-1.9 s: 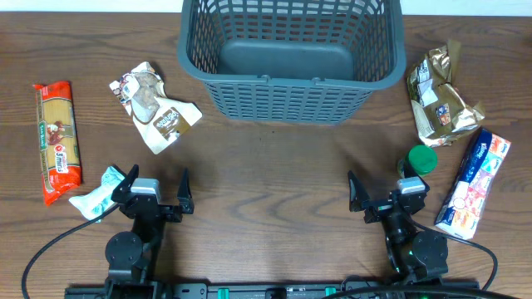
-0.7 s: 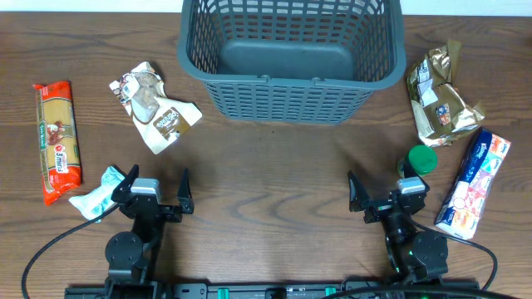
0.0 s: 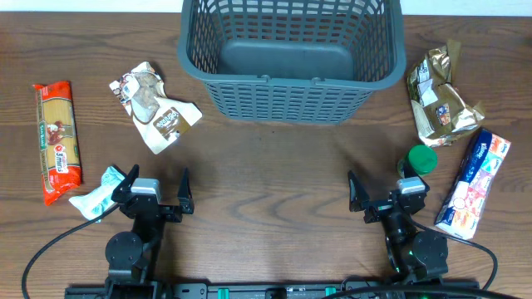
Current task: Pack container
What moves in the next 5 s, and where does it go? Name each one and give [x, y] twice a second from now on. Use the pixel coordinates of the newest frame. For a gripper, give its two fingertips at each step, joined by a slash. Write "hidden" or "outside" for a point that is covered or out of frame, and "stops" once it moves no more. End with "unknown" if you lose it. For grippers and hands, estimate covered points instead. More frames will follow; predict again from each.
robot's left gripper: [141, 167]/[186, 171] [141, 170]/[185, 171] [134, 170]/[180, 167] [131, 154]/[178, 150] stops
robot's right gripper: [355, 173]/[397, 165] [356, 173]/[396, 167] [391, 168]/[438, 173] [419, 115]/[479, 122] [466, 55]/[520, 66] [451, 74]/[495, 82] [429, 91]/[467, 98] [422, 94]/[460, 100] [418, 96]/[455, 102] [412, 101]/[447, 107] [419, 103]/[440, 106]

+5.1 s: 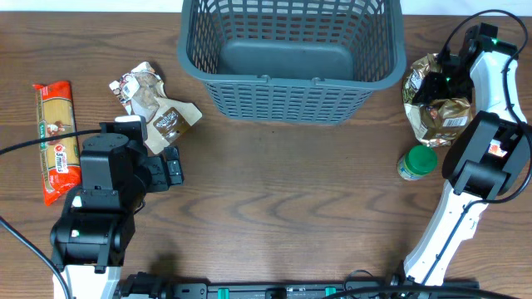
robot's right gripper: [419, 103]/[440, 106] [420, 103]/[440, 106] [446, 81]/[461, 84] [491, 49]/[491, 49] [487, 53]/[491, 53] [443, 68]/[490, 71] [428, 84]/[468, 86] [415, 99]/[450, 102] [413, 100]/[448, 104] [431, 98]/[439, 99] [432, 97]/[441, 98]

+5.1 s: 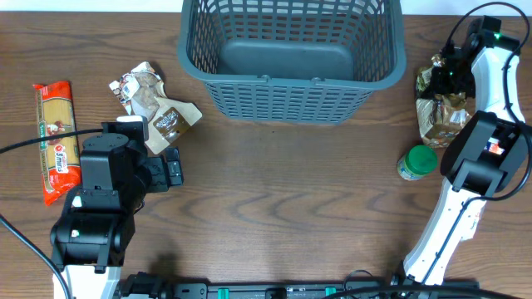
gold foil bag: [446, 100] [455, 86] [465, 27] [365, 33] [312, 63] stops
robot's right gripper: [433, 96]/[441, 97] [449, 73]/[459, 75] outside [327, 1]/outside [299, 76]/[304, 69] [296, 69]/[317, 39] [458, 30]/[512, 50] [465, 110]/[507, 144] [416, 147]/[451, 174] [406, 155]/[438, 179] [408, 154]/[434, 175]

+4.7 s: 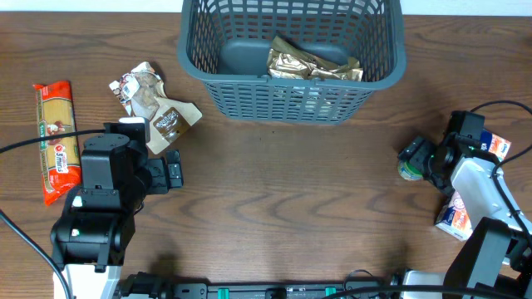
green-lidded jar: [417, 163] [418, 165] [424, 154] [430, 142] [434, 135] hidden [334, 25] hidden [337, 51] stops
robot's right gripper: [407, 155]/[436, 177] [405, 159]/[431, 179] [407, 157]/[426, 172] [407, 158]/[426, 172] [444, 82]/[468, 96] outside [315, 45]/[338, 36] [312, 70]/[348, 60] [391, 1]/[443, 7] [496, 73]/outside [470, 156]/[506, 187]

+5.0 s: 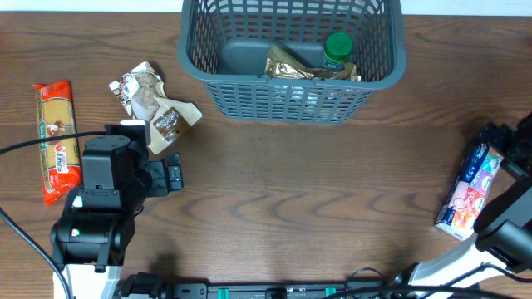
Kleenex tissue multipack: [473, 184] [473, 184] [466, 174] [466, 138] [451, 40] [352, 10] [296, 34] [293, 52] stops
robot's left gripper: [128, 157]/[176, 156] [128, 157]/[176, 156] [128, 157]/[176, 156] [128, 157]/[176, 156] [128, 157]/[176, 156] [128, 157]/[176, 156] [128, 157]/[176, 156] [128, 157]/[176, 156] [88, 135]/[137, 111] [102, 99]/[143, 75] [114, 97]/[150, 79]
robot's right gripper: [470, 156]/[506, 187] [458, 175]/[489, 204] [452, 174]/[464, 183] [453, 147]/[456, 149] outside outside [298, 48]/[301, 41] [292, 46]/[316, 10] outside [472, 58]/[514, 84] [448, 69]/[487, 89]

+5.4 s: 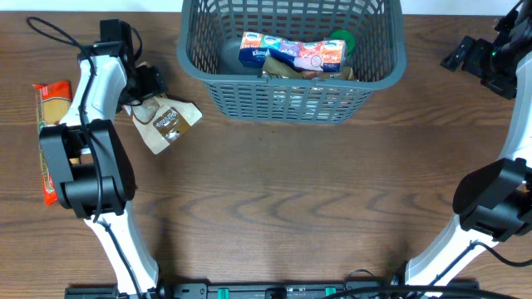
white and brown snack pouch: [155, 108] [155, 108] [155, 108] [155, 106] [140, 93] [156, 52] [217, 28] [240, 45] [254, 54] stops
robot's left gripper: [123, 105]/[158, 91] [131, 104]/[165, 91] [137, 106]/[168, 94] [152, 97]/[154, 96] [130, 75]/[132, 74] [145, 18]/[148, 18] outside [251, 32]/[252, 34] [241, 40]/[259, 69] outside/[252, 18] [80, 42]/[141, 51]
robot's right gripper: [448, 65]/[487, 85] [448, 64]/[487, 85] [448, 65]/[487, 85] [447, 67]/[487, 85] [446, 69]/[488, 84] [444, 70]/[486, 85] [443, 73]/[485, 87] [442, 75]/[484, 90] stops

